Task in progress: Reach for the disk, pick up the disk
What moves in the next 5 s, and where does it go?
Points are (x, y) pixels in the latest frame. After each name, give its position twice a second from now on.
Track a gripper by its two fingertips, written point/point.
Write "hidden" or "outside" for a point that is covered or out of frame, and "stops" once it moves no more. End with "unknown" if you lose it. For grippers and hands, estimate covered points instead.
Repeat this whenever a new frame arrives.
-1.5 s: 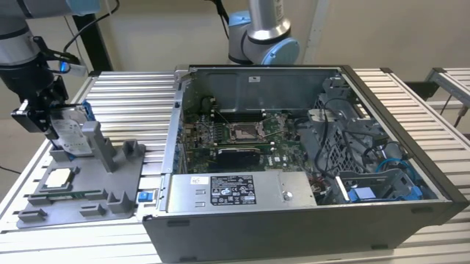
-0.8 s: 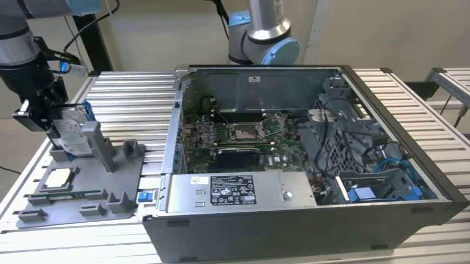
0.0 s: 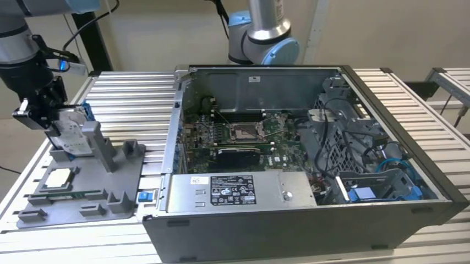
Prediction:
gripper: (66, 114)/(49, 139) (66, 114)/(49, 139) (66, 114)/(49, 140) (66, 114)/(49, 140) (67, 114)/(50, 140) (62, 131)/(62, 131) stops

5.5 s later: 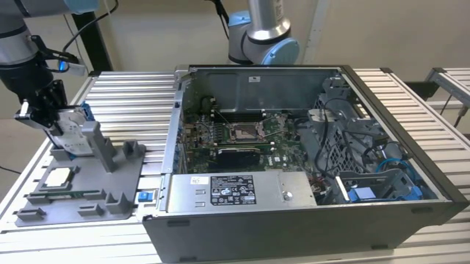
hard disk in blue caddy: (75, 131) (75, 131) (75, 131) (75, 131) (75, 131) (73, 127) (70, 122) (68, 118) (65, 114) (62, 109) (60, 105)
gripper: (61, 132)/(61, 132) (61, 131)/(61, 131) (61, 132)/(61, 132) (61, 131)/(61, 131) (62, 131)/(62, 131) (60, 128)/(60, 128) (57, 124)/(57, 124) (54, 119)/(54, 119) (51, 114)/(51, 114) (47, 109)/(47, 109) (44, 104)/(44, 104)

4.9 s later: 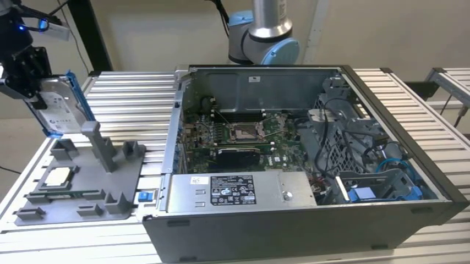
hard disk in blue caddy: (60, 106) (58, 102) (56, 98) (54, 94) (54, 94) (54, 94) (52, 92) (50, 89) (48, 86) (47, 84) (45, 82)
gripper: (45, 105)/(45, 105) (42, 100)/(42, 100) (39, 96)/(39, 96) (38, 94)/(38, 94) (37, 94)/(37, 94) (37, 94)/(37, 94) (36, 93)/(36, 93) (34, 89)/(34, 89) (32, 86)/(32, 86) (31, 84)/(31, 84) (29, 82)/(29, 82)

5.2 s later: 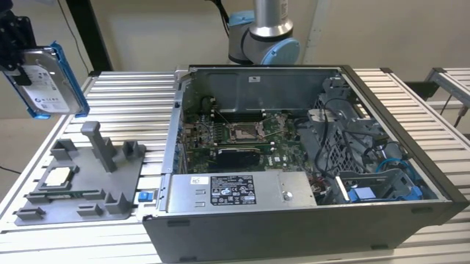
hard disk in blue caddy: (45, 81) (44, 79) (43, 77) (42, 76) (40, 73) (39, 71) (36, 67) (34, 63) (31, 59) (29, 55) (27, 51)
gripper: (29, 82)/(29, 82) (28, 80)/(28, 80) (27, 78)/(27, 78) (25, 76)/(25, 76) (24, 74)/(24, 74) (22, 71)/(22, 71) (19, 67)/(19, 67) (17, 63)/(17, 63) (14, 59)/(14, 59) (12, 56)/(12, 56) (9, 52)/(9, 52)

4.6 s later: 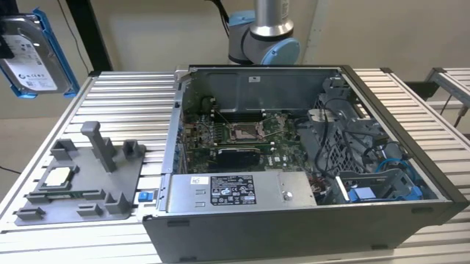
hard disk in blue caddy: (29, 54) (26, 50) (24, 46) (22, 42) (20, 38) (18, 35) (17, 33) (15, 30) stops
gripper: (11, 55)/(11, 55) (8, 51)/(8, 51) (6, 47)/(6, 47) (2, 42)/(2, 42) outside outside outside stops

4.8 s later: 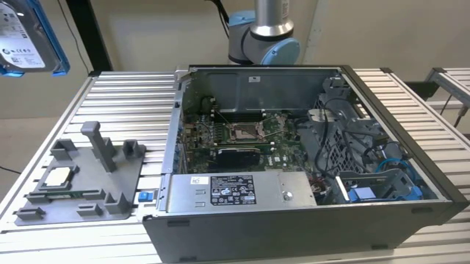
hard disk in blue caddy: (15, 28) (19, 28) (22, 28) (26, 28) (30, 28) (35, 28) (39, 28) (43, 28) (46, 28) (50, 28) (55, 28)
gripper: outside outside (1, 27)/(1, 27) (6, 27)/(6, 27) (10, 27)/(10, 27) (14, 27)/(14, 27) (19, 27)/(19, 27) (23, 27)/(23, 27) (28, 27)/(28, 27) (32, 27)/(32, 27) (37, 27)/(37, 27)

